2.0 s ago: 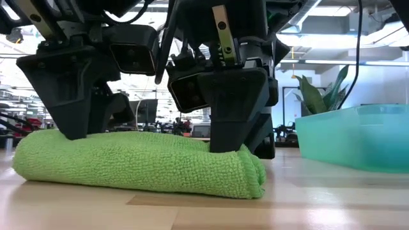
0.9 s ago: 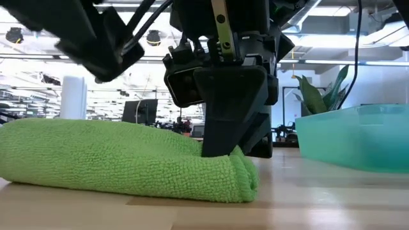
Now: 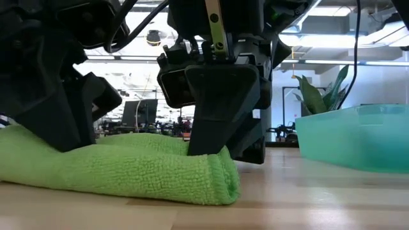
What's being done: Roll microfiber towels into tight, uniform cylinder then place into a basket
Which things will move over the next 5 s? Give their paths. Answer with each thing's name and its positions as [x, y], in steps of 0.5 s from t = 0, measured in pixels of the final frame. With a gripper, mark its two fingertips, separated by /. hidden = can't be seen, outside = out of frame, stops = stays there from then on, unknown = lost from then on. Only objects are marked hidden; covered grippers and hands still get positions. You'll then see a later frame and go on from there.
green microfiber towel: [109, 165] [99, 165] [102, 160] [103, 157] [104, 155] [104, 156] [105, 158] [111, 155] [117, 153] [120, 151] [122, 152]
left gripper: [72, 153]/[88, 148] [61, 158]/[81, 151] [65, 157]/[84, 152] [68, 157]/[86, 152] [69, 157]/[86, 152] [70, 157]/[87, 152] [72, 151]/[88, 147] [78, 125]/[92, 123] [84, 98]/[96, 99] [73, 103]/[95, 104] [60, 156]/[87, 146]
right gripper: [198, 162]/[217, 162] [185, 151]/[208, 160] [202, 153]/[219, 154] [203, 97]/[207, 94] [203, 80]/[194, 75] [193, 128]/[171, 120] [186, 164]/[169, 142] [184, 163]/[175, 143] [182, 162]/[182, 144] [180, 161]/[185, 144] [180, 161]/[185, 144]

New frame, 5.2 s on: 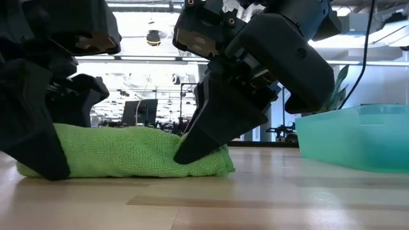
green microfiber towel: [123, 152] [142, 149] [216, 117] [263, 89] [291, 83] [320, 93] [355, 106] [363, 118] [367, 125] hidden hidden
left gripper: [60, 178]/[84, 161] [89, 171]/[96, 158] [177, 123]/[173, 115] [229, 89]/[223, 83] [263, 82]/[257, 77] [294, 95]/[288, 90] [330, 112]/[323, 107] [340, 125]/[333, 119] [344, 132]/[333, 125] [348, 114]/[332, 110] [345, 94]/[334, 97]
right gripper: [180, 160]/[185, 144] [187, 158]/[192, 142] [251, 126]/[248, 112] [289, 96]/[286, 83] [312, 88]/[310, 76] [342, 92]/[339, 81] [378, 98]/[374, 88] [386, 120]/[380, 111] [394, 130]/[388, 120] [402, 131]/[395, 122] [407, 134]/[400, 125]

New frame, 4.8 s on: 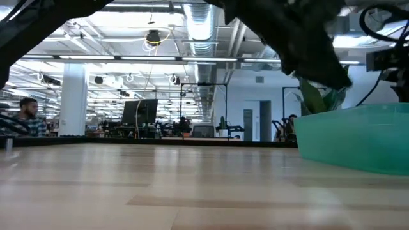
left gripper: [350, 86]/[337, 88] [337, 105]/[328, 111] [317, 88]/[311, 96] [291, 72]/[286, 80] [276, 47]/[272, 57] [244, 52]/[214, 64] [185, 54]/[152, 68] [134, 53]/[106, 77] [117, 54]/[91, 80] [112, 55]/[86, 81] [112, 57]/[85, 83]
right gripper: [406, 131]/[399, 123] [408, 137]/[401, 129] [408, 136]/[401, 128] [407, 131]/[401, 123] [390, 119]/[385, 110] [342, 65]/[347, 61] [308, 41]/[315, 39] [309, 50]/[334, 55] [314, 61]/[343, 70] [319, 65]/[349, 78] [324, 63]/[356, 78]

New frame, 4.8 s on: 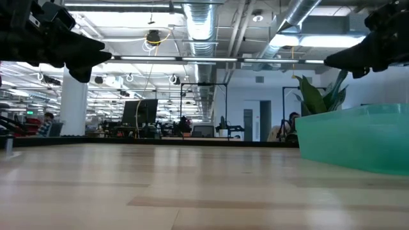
left gripper: [112, 55]/[86, 82] [112, 61]/[84, 85] [112, 67]/[82, 88] [113, 73]/[80, 92] [113, 75]/[76, 96] [112, 72]/[74, 96] [109, 55]/[81, 81] [106, 54]/[82, 82] stops

